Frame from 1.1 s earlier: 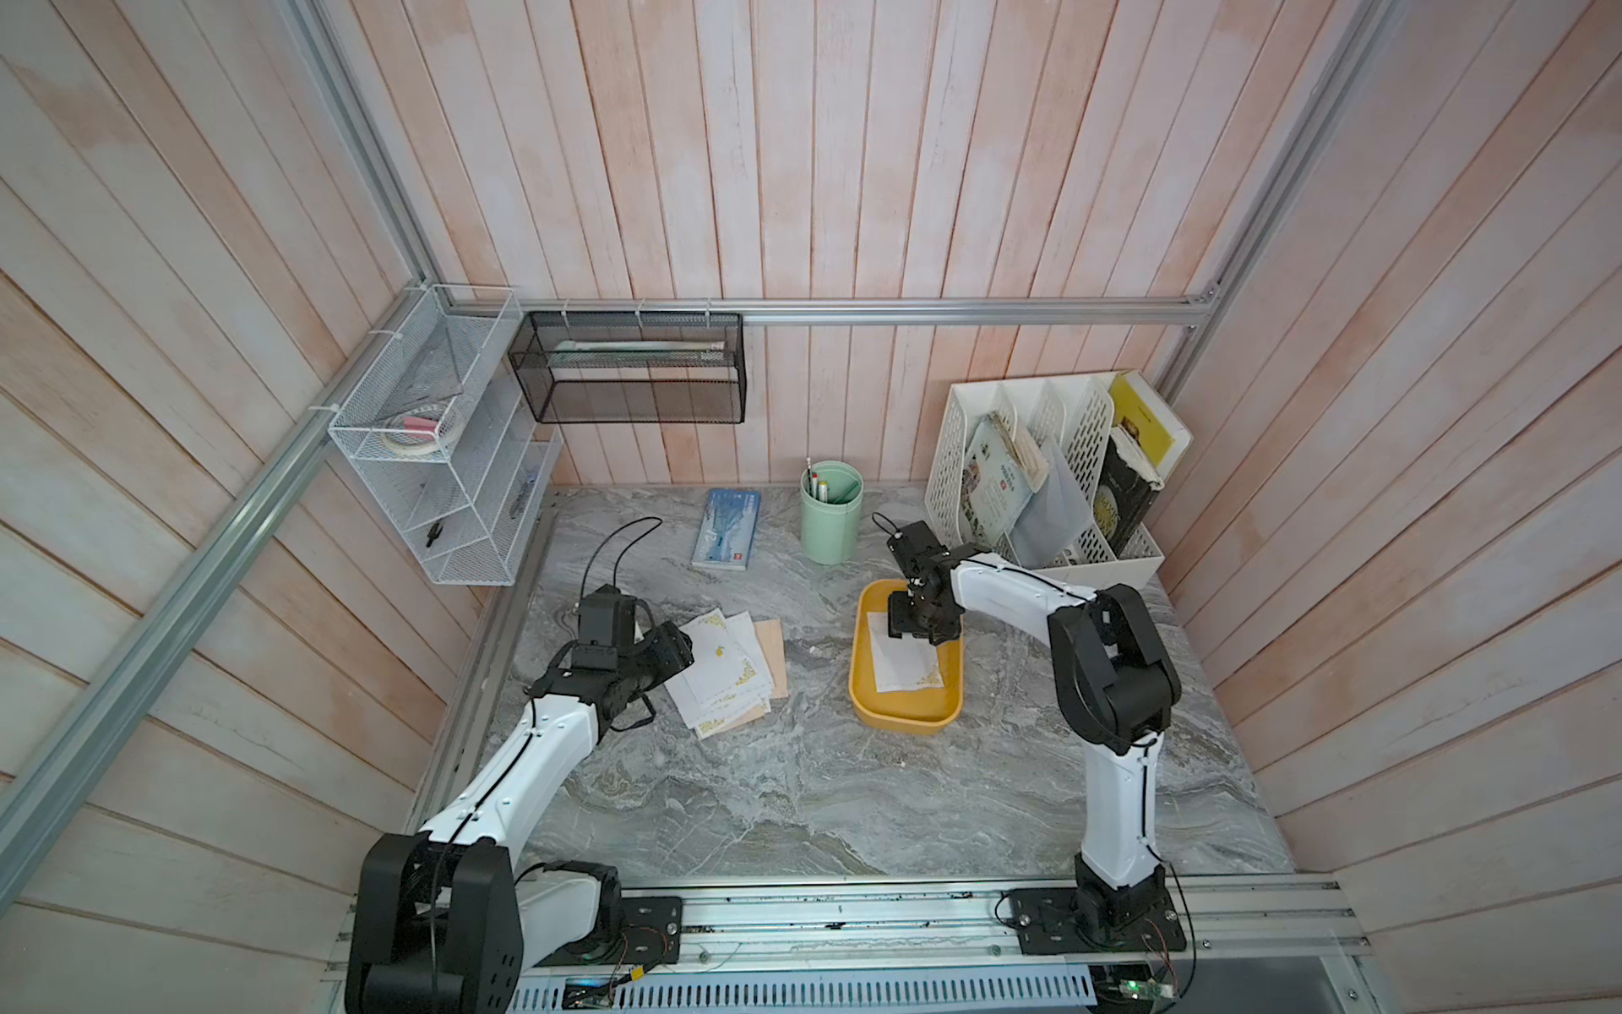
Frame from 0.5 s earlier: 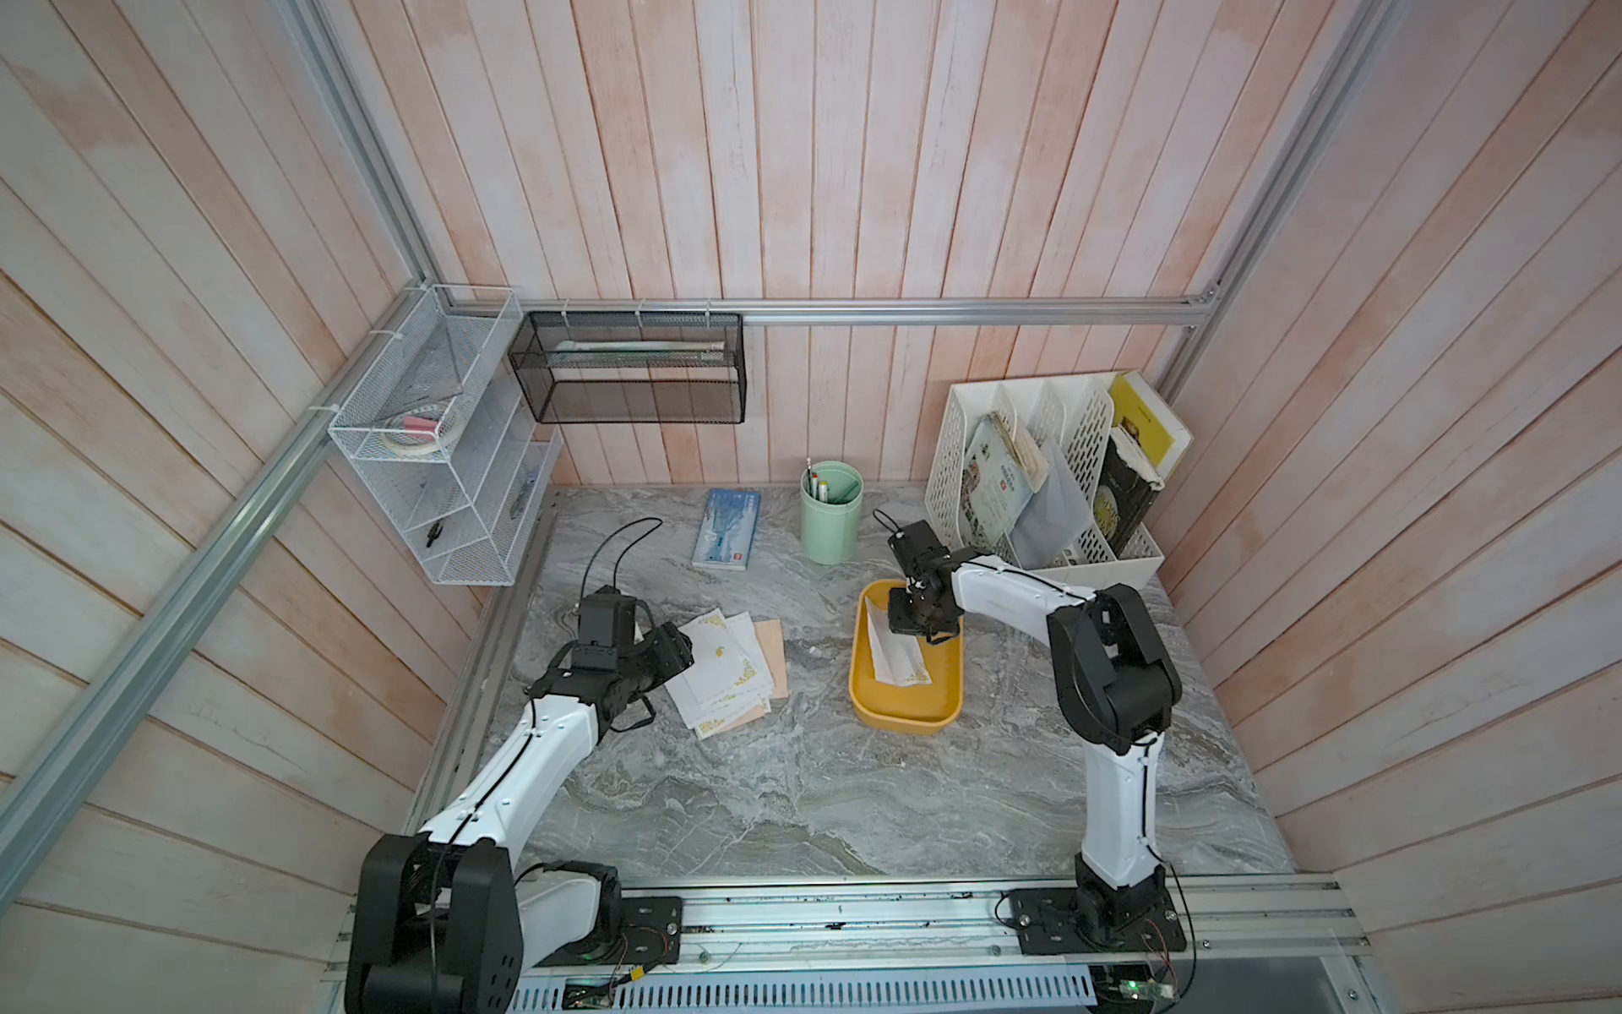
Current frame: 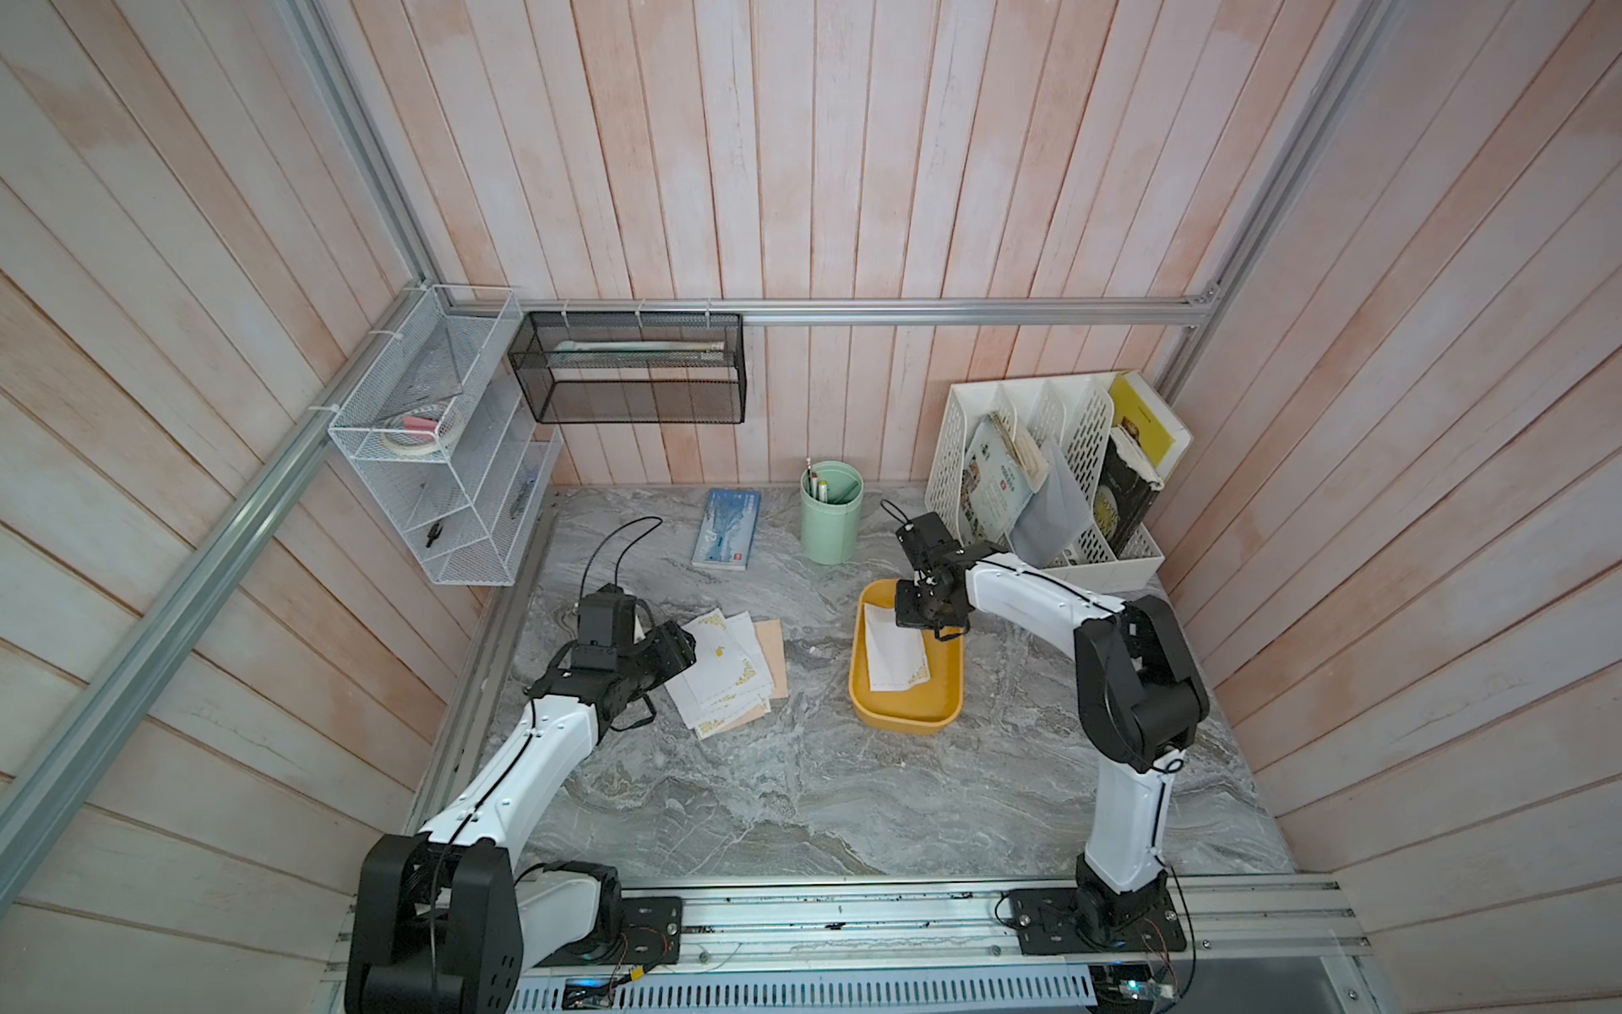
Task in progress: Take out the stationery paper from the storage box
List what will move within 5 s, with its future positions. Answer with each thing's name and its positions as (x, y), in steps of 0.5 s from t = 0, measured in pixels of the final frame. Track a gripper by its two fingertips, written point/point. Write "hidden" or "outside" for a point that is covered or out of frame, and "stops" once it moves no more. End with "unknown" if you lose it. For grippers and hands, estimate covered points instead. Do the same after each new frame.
white stationery paper: (895, 649) (901, 604) (887, 564) (841, 560) (819, 570) (817, 572) (770, 578) (736, 621) (718, 657) (710, 668) (710, 669)
robot's left gripper: (659, 662)/(693, 641) (710, 627)/(734, 613) (760, 605)/(766, 604) (796, 594)/(803, 601) (806, 582)/(814, 589) (802, 585)/(802, 585) (771, 590)/(771, 590) (732, 637)/(732, 637) (718, 659)/(718, 659) (671, 669)/(709, 649) (606, 622)/(668, 601)
robot's right gripper: (916, 618)/(916, 618) (915, 575)/(916, 575) (905, 531)/(905, 531) (863, 526)/(863, 526) (845, 536)/(845, 536) (842, 538)/(843, 538) (853, 535)/(868, 535) (871, 538)/(887, 539) (874, 544)/(892, 546) (877, 546)/(895, 548) (913, 544)/(944, 547)

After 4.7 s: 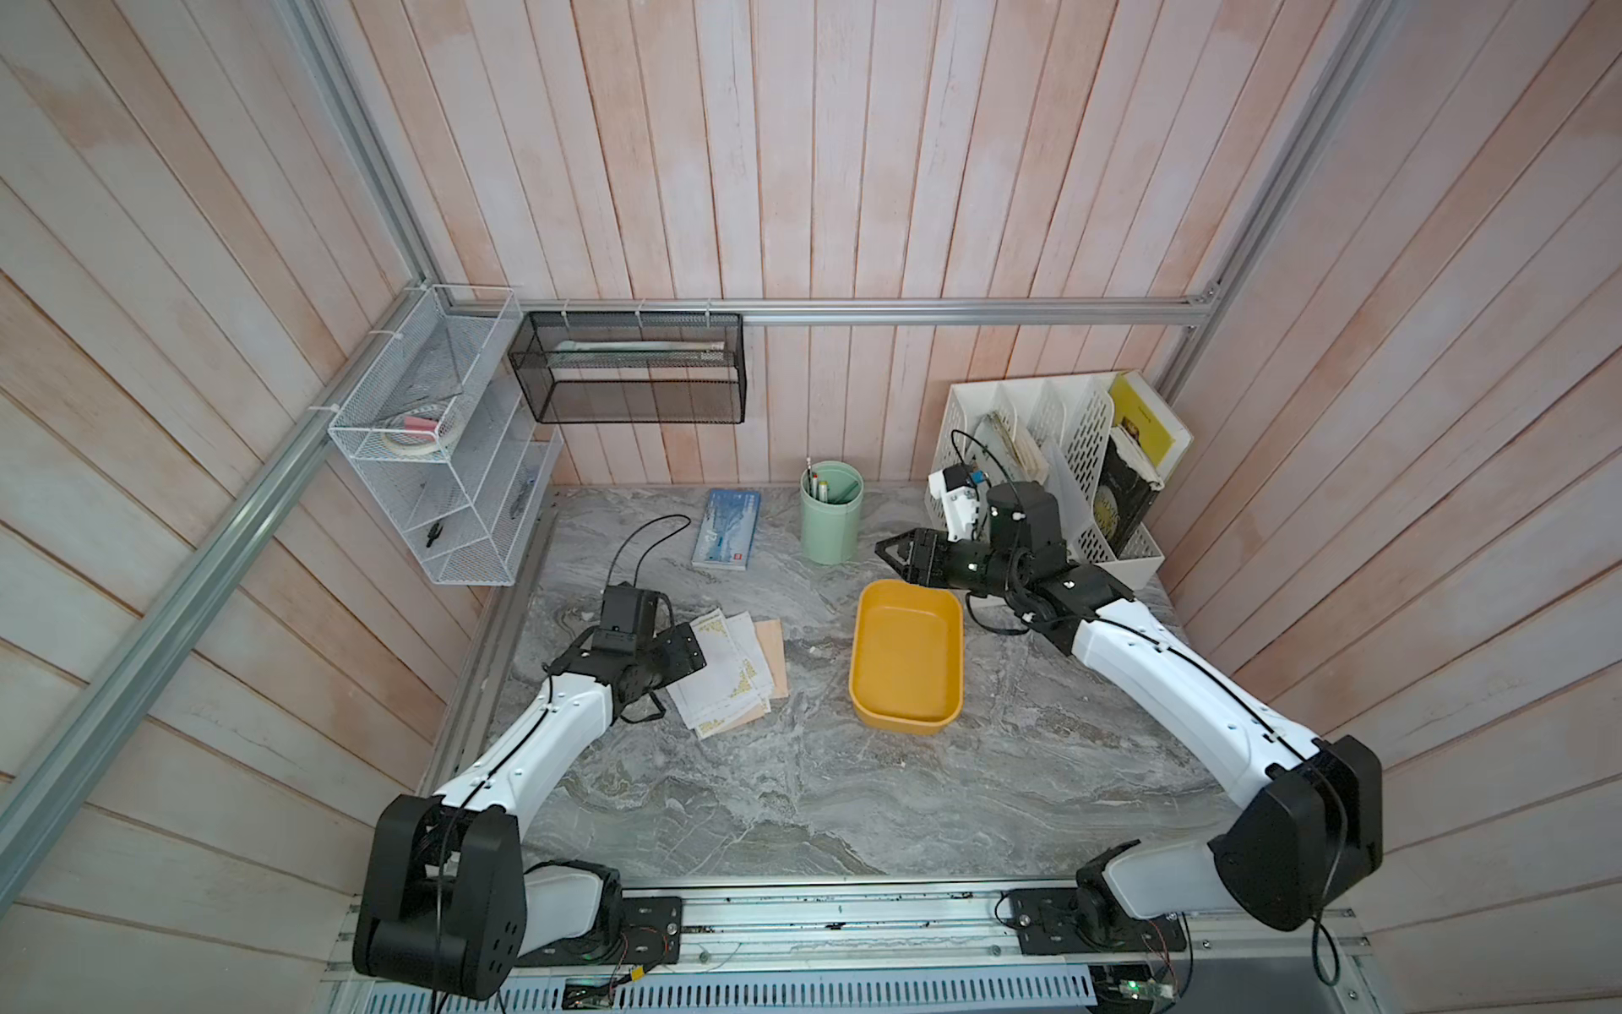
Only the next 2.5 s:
robot's left gripper: (649, 671)/(698, 648) (605, 619)/(668, 606) (611, 614)/(674, 608) (579, 632)/(641, 624) (587, 617)/(647, 612) (591, 615)/(651, 612)
robot's right gripper: (878, 547)/(898, 550) (949, 550)/(995, 552) (1044, 630)/(1110, 646) (1044, 609)/(1110, 624) (1059, 622)/(1124, 639) (1054, 609)/(1117, 623)

